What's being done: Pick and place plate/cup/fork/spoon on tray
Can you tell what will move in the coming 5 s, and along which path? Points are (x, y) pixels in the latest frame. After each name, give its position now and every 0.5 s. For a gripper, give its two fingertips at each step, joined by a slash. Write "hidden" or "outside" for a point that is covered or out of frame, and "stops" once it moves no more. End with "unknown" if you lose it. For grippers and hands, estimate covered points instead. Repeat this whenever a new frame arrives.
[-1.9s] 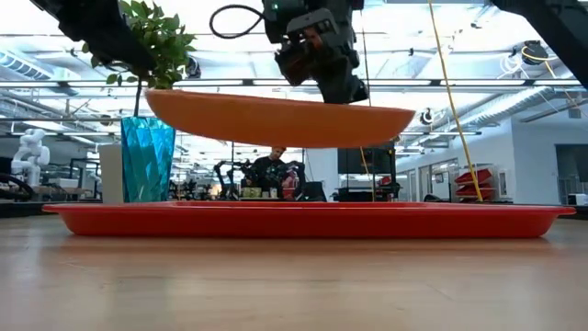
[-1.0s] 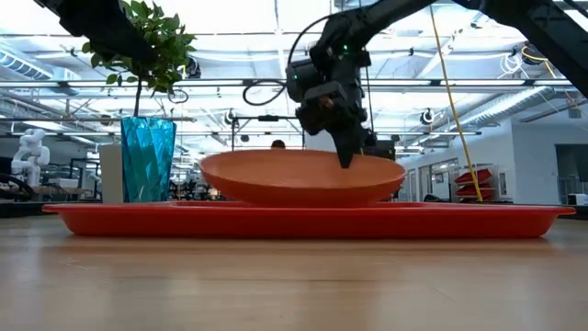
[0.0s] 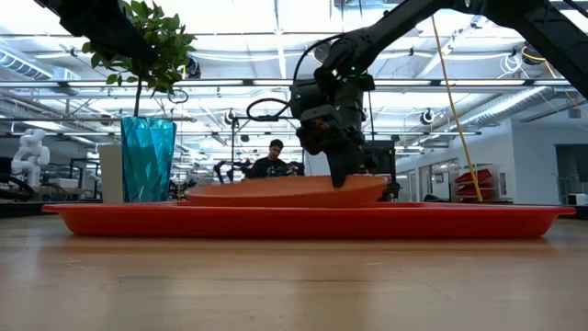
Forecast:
robot's left gripper: (157, 59)/(156, 57) (156, 59)/(155, 57) (156, 60)/(155, 58) (156, 61)/(155, 59) (164, 61)/(163, 60) (155, 53)/(155, 52) (115, 66)/(115, 65) (128, 92)/(121, 89) (143, 108)/(135, 106) (148, 117)/(141, 115) (140, 136)/(132, 134)
robot's right gripper: (341, 190)/(342, 191) (340, 189)/(345, 192) (368, 192)/(371, 194) (362, 135)/(365, 136) (330, 68)/(333, 72) (354, 72)/(356, 76) (348, 24)/(350, 27) (360, 21)/(363, 23) (361, 29)/(365, 31) (361, 39)/(364, 41) (361, 40)/(364, 42)

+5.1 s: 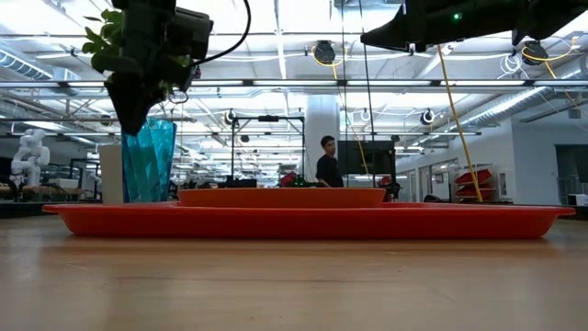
translucent blue cup: (147, 165) (135, 166) (122, 156) (139, 137) (171, 129) (181, 138) (189, 142) (192, 155) (200, 162) stops
robot's left gripper: (137, 136)/(131, 135) (133, 137)/(133, 137) (122, 124)/(122, 124) (144, 99)/(144, 99) (178, 96)/(178, 96) (183, 107)/(183, 107) (193, 109)/(193, 109) (193, 125)/(193, 125) (202, 130)/(202, 129) stops
robot's right gripper: (361, 40)/(364, 42) (362, 42)/(365, 44) (362, 43)/(365, 44) (363, 51)/(366, 52) (364, 55)/(367, 56) stops

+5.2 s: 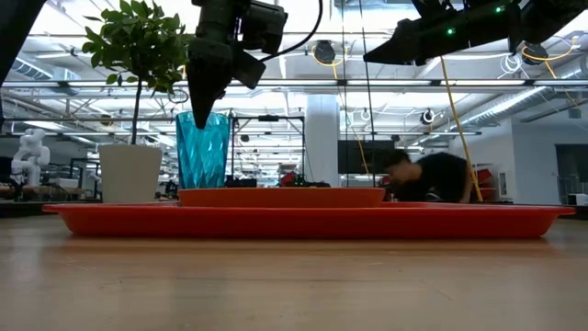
orange plate: (282, 202) (282, 202) (282, 202) (282, 202) (282, 202) (282, 202) (282, 202) (282, 202) (282, 202) (275, 202) (268, 202)
robot's left gripper: (201, 129)/(200, 128) (199, 129)/(198, 127) (198, 103)/(198, 98) (194, 41)/(197, 35) (193, 17)/(194, 9) (191, 17)/(192, 9) (187, 44)/(189, 36) (189, 53)/(190, 46) stops
robot's right gripper: (364, 60)/(368, 60) (364, 60)/(368, 60) (364, 60)/(368, 60) (364, 49)/(368, 49) (362, 82)/(366, 84) (346, 119)/(350, 120) (342, 149)/(343, 149) (349, 183)/(349, 183) (343, 194)/(343, 194) (348, 201)/(348, 201) (341, 198)/(341, 198)

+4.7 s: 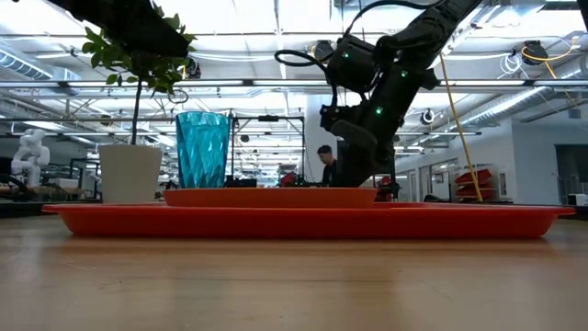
robot's left gripper: (189, 51)/(188, 43) (189, 51)/(188, 44) (189, 51)/(188, 44) (187, 55)/(186, 48) (191, 47)/(190, 40) (172, 66)/(161, 56) (157, 59)/(143, 43) (146, 51)/(128, 32) (146, 51)/(128, 32) (149, 53)/(134, 34) (150, 53)/(134, 34)
robot's right gripper: (340, 198)/(340, 198) (340, 199)/(340, 199) (337, 197)/(337, 197) (356, 188)/(356, 188) (442, 117)/(442, 117) outside outside outside outside outside outside

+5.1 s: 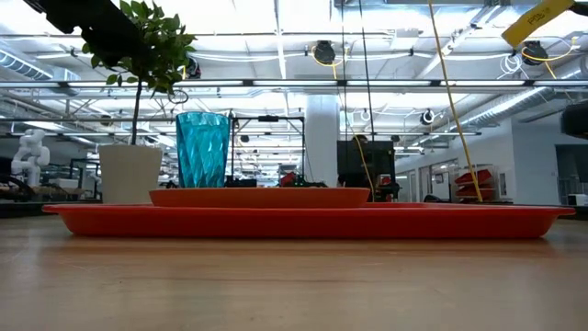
peach plastic fork: hidden hidden (558, 96) (505, 119) (453, 143) (401, 166) (397, 182) (394, 196) (396, 203) (395, 206) (392, 208)
robot's left gripper: (150, 53)/(134, 34) (151, 54)/(137, 36) (153, 54)/(139, 38) (156, 72)/(143, 59) (156, 70)/(143, 56) (152, 38)/(138, 20) (149, 28)/(134, 9) (145, 15)/outside stops
robot's right gripper: outside outside (540, 115)/(540, 115) (432, 132)/(432, 132) (411, 152)/(410, 152) (391, 173)/(391, 173) (381, 192)/(380, 192) (388, 199)/(387, 199) (388, 206)/(387, 206) (386, 206)/(385, 206) (393, 220)/(392, 220)

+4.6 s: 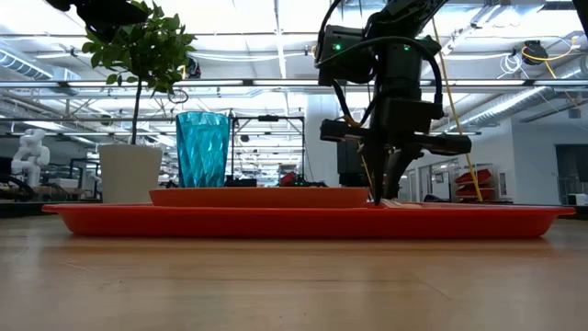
robot's left gripper: (145, 15)/outside (145, 15)/outside (145, 15)/outside (145, 15)/outside (145, 15)/outside (140, 18)/outside (137, 20)/outside (32, 31)/(45, 2) outside outside outside
robot's right gripper: (385, 206)/(384, 206) (392, 220)/(391, 220) (390, 219)/(389, 219) (395, 220)/(384, 218) (393, 200)/(380, 197) (351, 120)/(343, 115) (361, 94)/(364, 92) (398, 90)/(402, 91) (421, 98)/(422, 104) (417, 85)/(416, 91) (417, 74)/(416, 81)

